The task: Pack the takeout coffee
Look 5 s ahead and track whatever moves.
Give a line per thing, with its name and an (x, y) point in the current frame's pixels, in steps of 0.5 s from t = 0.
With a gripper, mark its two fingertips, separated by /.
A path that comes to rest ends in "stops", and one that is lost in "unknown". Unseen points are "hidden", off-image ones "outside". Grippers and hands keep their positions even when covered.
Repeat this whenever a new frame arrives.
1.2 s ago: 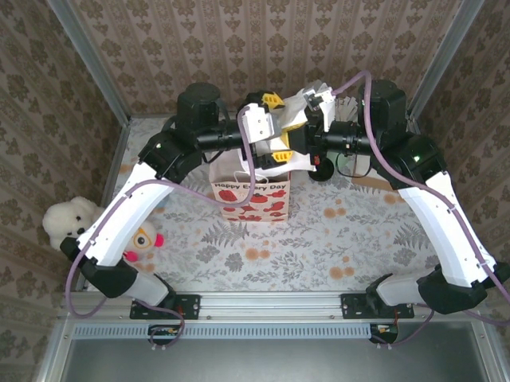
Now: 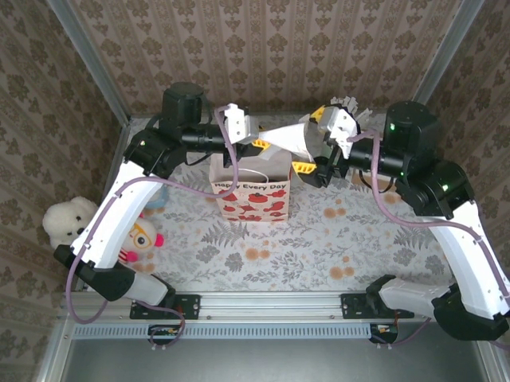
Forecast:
white paper napkin: (286, 141) (280, 145) (273, 148) (263, 148) (245, 145) (240, 160) (236, 169) (235, 173) (234, 173) (235, 170) (239, 172)
robot's left gripper: (271, 142)/(271, 143) (267, 149)/(267, 150) (267, 147)/(267, 147) (243, 133)/(251, 154) (158, 128)/(197, 139) (152, 143)/(184, 134) (168, 171)/(196, 161) (163, 176)/(192, 165) (165, 178)/(192, 166) (179, 191)/(205, 179) (192, 202)/(217, 191)
robot's right gripper: (293, 161)/(310, 120) (281, 156)/(293, 112) (284, 147)/(284, 146) (278, 134)/(278, 134) (259, 129)/(260, 128) (250, 152)/(250, 151) (235, 168)/(235, 167) (235, 175)/(235, 175) (232, 174)/(237, 158) (241, 136)/(270, 111) (341, 137)/(374, 142)

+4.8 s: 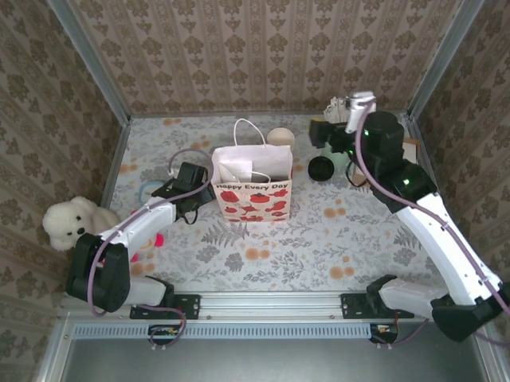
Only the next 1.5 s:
paper bag with red print: (253, 183) (264, 182) stops
robot's left gripper: (186, 201)/(211, 189) (180, 197)/(204, 184) (132, 202)/(158, 192) (158, 188)/(185, 188)
robot's right gripper: (315, 120)/(350, 116) (355, 169)/(385, 175) (359, 183)/(385, 190) (340, 177)/(366, 177)

